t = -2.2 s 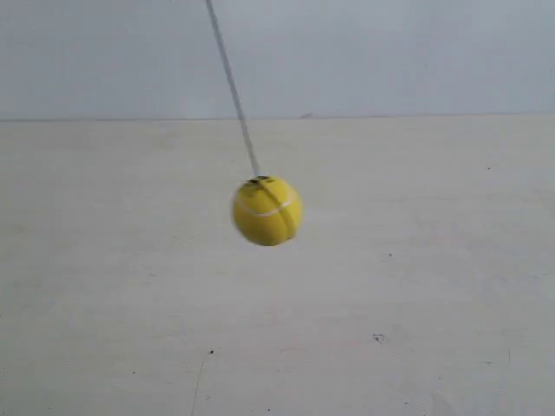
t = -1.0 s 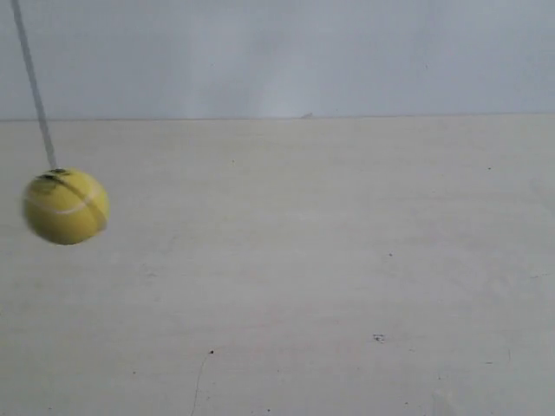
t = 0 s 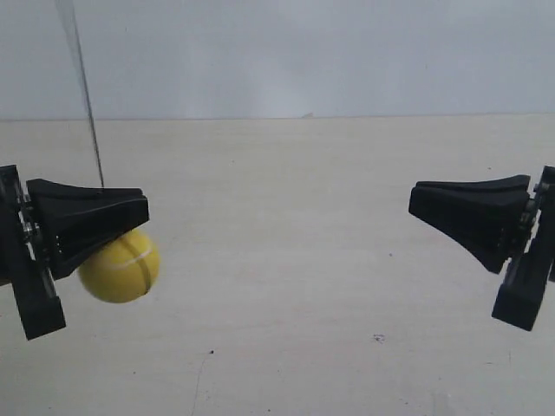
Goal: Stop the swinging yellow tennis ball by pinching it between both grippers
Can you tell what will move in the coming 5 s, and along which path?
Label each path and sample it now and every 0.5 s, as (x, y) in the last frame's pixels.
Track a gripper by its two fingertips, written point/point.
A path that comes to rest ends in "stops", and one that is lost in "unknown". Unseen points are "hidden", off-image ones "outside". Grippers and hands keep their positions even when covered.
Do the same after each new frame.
yellow tennis ball: (119, 263) (200, 196) (233, 224) (225, 240) (215, 236) (213, 254) (210, 273) (208, 288) (206, 303) (205, 319) (213, 272)
robot's left gripper: (147, 201)/(149, 205) (147, 216)/(149, 221) (163, 220)/(165, 223) (181, 243)/(182, 247) (181, 237)/(183, 241) (176, 225)/(178, 229) (182, 235)/(184, 239) (184, 244)/(186, 249) (186, 270)/(187, 275) (190, 280)/(191, 285) (188, 273)/(189, 278)
robot's right gripper: (408, 198)/(408, 198) (405, 203)/(405, 203) (336, 224)/(336, 224) (276, 256)/(276, 256) (275, 242)/(275, 242) (274, 225)/(274, 225) (253, 250)/(253, 250) (245, 282)/(245, 282) (244, 289)/(244, 289) (243, 293)/(243, 293) (252, 289)/(252, 289)

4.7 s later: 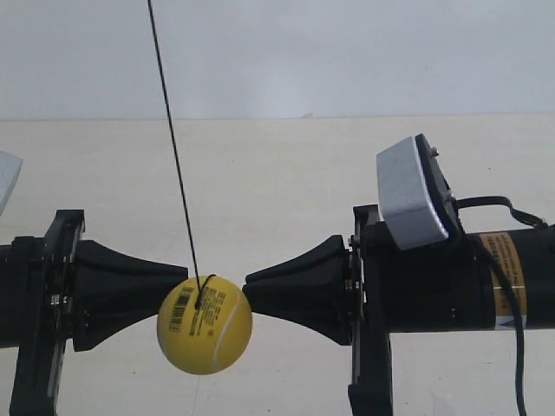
yellow tennis ball: (205, 325) (219, 237) (201, 276) (208, 272) (208, 254) (194, 298) (195, 284) (200, 256) (199, 263) (198, 270) (198, 301)
robot's left gripper: (191, 283)/(191, 288) (178, 246)/(179, 250) outside/(3, 158) outside outside stops
robot's right gripper: (243, 293)/(243, 293) (281, 251)/(281, 251) (427, 125)/(427, 125) (539, 86)/(539, 86) outside outside stops

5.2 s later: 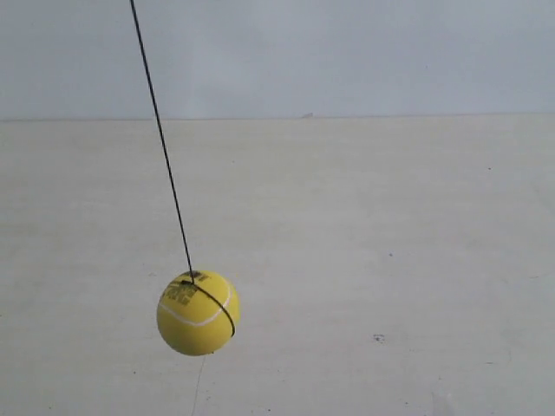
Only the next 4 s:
yellow tennis ball: (198, 313) (195, 318) (199, 304) (185, 339) (225, 282) (193, 327) (206, 325) (213, 303) (178, 331)

